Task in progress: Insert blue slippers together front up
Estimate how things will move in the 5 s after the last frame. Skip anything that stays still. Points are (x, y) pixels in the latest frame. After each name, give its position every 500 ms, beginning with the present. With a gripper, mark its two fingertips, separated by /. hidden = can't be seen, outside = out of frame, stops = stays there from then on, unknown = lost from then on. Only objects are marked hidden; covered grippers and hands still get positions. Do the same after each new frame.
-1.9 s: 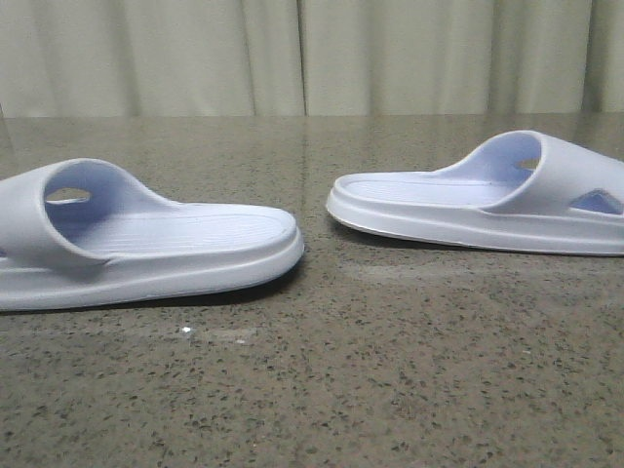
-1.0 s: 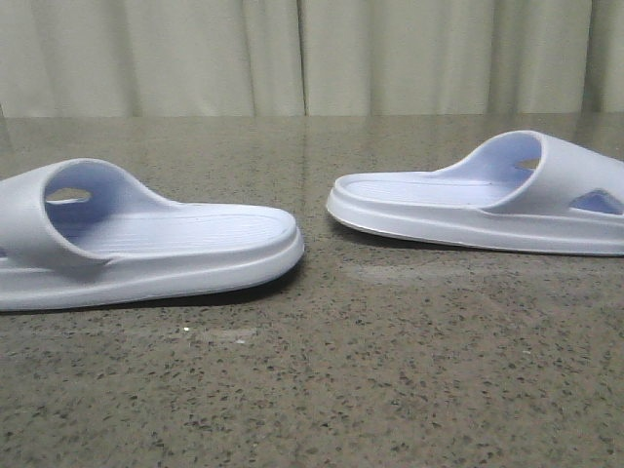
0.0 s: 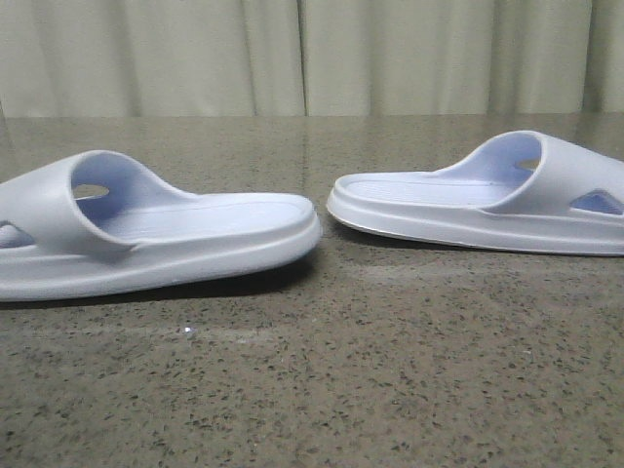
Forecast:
light blue slipper: (138, 232) (141, 233) (140, 160) (143, 134) (144, 117) (144, 117) (144, 118) (144, 118) (145, 117) (145, 113) (145, 104)
light blue slipper: (495, 200) (495, 200) (495, 200) (495, 200) (495, 200) (495, 200) (495, 200) (495, 200) (495, 189) (494, 163) (449, 49)

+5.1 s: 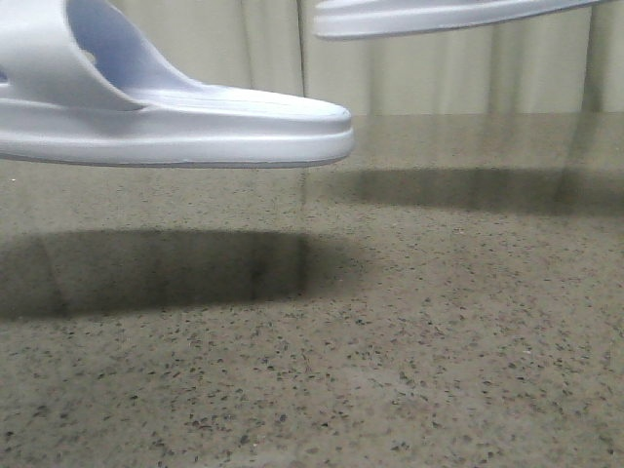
light blue slipper: (145, 101) (149, 87) (178, 56) (197, 24) (234, 22) (285, 16) (211, 54) (176, 66) (185, 65) (223, 41) (225, 64)
light blue slipper: (434, 15) hidden hidden hidden hidden hidden (224, 5) (224, 8) (263, 10) hidden hidden

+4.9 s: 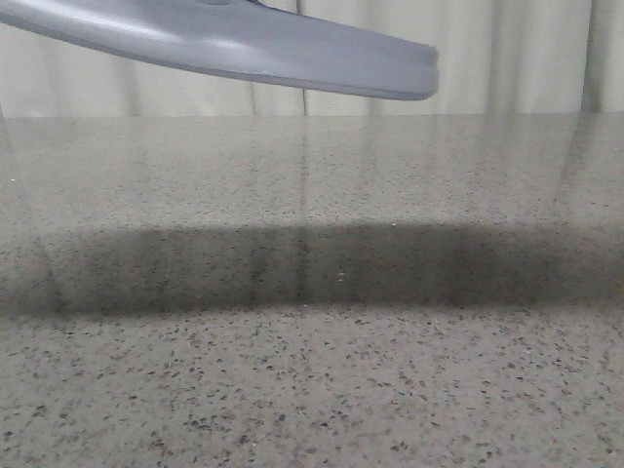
light blue slipper: (228, 46) (212, 136) (209, 201) (220, 220) (221, 229) (222, 238) (222, 243) stops
light blue slipper: hidden hidden (406, 147) (406, 155) (404, 162) (401, 169) (400, 174) stops
left gripper: outside outside (55, 131)/(28, 172) (66, 162)/(41, 197) outside outside outside outside outside outside outside

